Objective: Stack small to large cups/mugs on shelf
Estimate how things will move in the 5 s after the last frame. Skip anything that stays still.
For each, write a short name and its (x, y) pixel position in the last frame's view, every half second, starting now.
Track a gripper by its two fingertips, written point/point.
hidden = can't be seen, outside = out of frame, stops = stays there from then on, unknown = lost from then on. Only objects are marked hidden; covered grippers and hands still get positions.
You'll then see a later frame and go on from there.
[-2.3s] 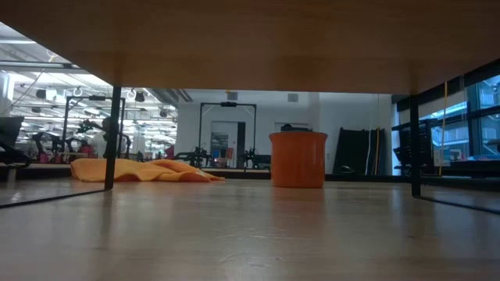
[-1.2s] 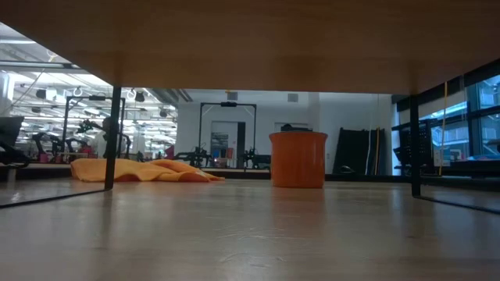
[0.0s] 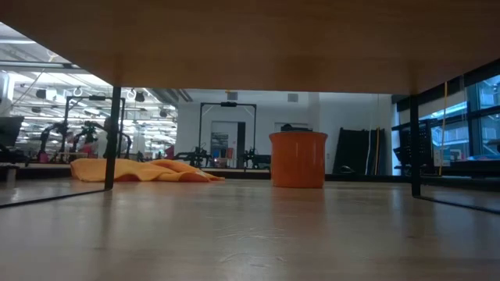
black robot gripper: outside outside outside outside outside outside outside outside (307, 130)/(323, 137) (307, 148)/(321, 152) (313, 144)/(318, 146)

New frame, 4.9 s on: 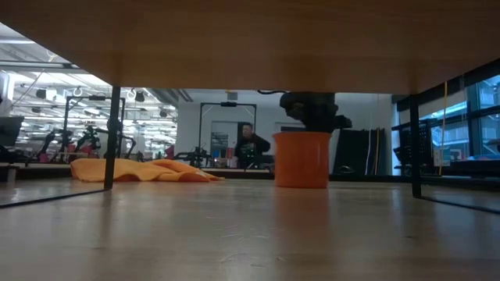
orange mug: (302, 160) (309, 139) hidden hidden hidden hidden (331, 99) (348, 130) (349, 145) (358, 156) (358, 162)
black robot gripper: (312, 151)/(316, 153) (316, 130)/(320, 133) outside outside outside outside (344, 91)/(348, 94) (360, 123)/(364, 125) (365, 139)/(369, 142) (373, 150)/(377, 153) (369, 153)/(374, 155)

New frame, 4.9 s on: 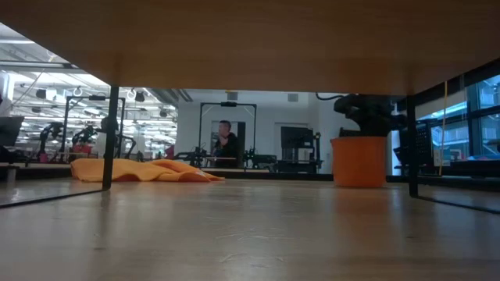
orange mug: (359, 162) (355, 162) (355, 162) (355, 162) (355, 162) (353, 161) (350, 161) (346, 160) (349, 161) stops
black robot gripper: (373, 155)/(377, 157) (353, 144)/(359, 148) (332, 123)/(334, 123) (321, 124)/(324, 124) (329, 130)/(333, 131) (349, 143)/(353, 145) (340, 155)/(344, 156) (329, 156)/(333, 157) (319, 154)/(325, 156) (328, 124)/(332, 124) (367, 122)/(370, 121)

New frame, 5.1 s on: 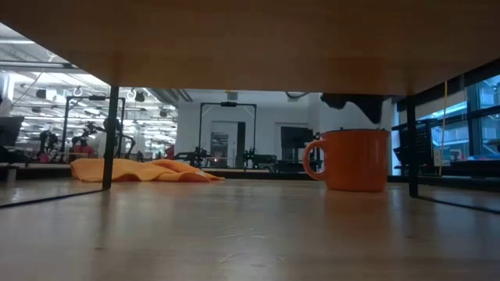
orange mug: (351, 161) (351, 161) (352, 161) (347, 161) (338, 161) (330, 161) (324, 161) stops
black robot gripper: (376, 123)/(379, 122) (365, 133)/(368, 133) (354, 143)/(357, 144) (341, 146)/(345, 147) (327, 145)/(331, 146) (313, 143)/(317, 145) (297, 134)/(301, 134) (307, 125)/(311, 126) (327, 134)/(332, 135) (339, 149)/(344, 151) (334, 152)/(339, 153)

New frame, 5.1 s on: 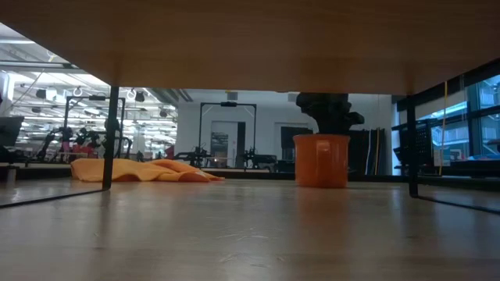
orange mug: (322, 161) (316, 160) (320, 135) hidden hidden hidden hidden hidden hidden hidden hidden
black robot gripper: (334, 152)/(337, 154) (331, 151)/(335, 153) (328, 120)/(332, 122) outside outside outside outside outside outside outside outside

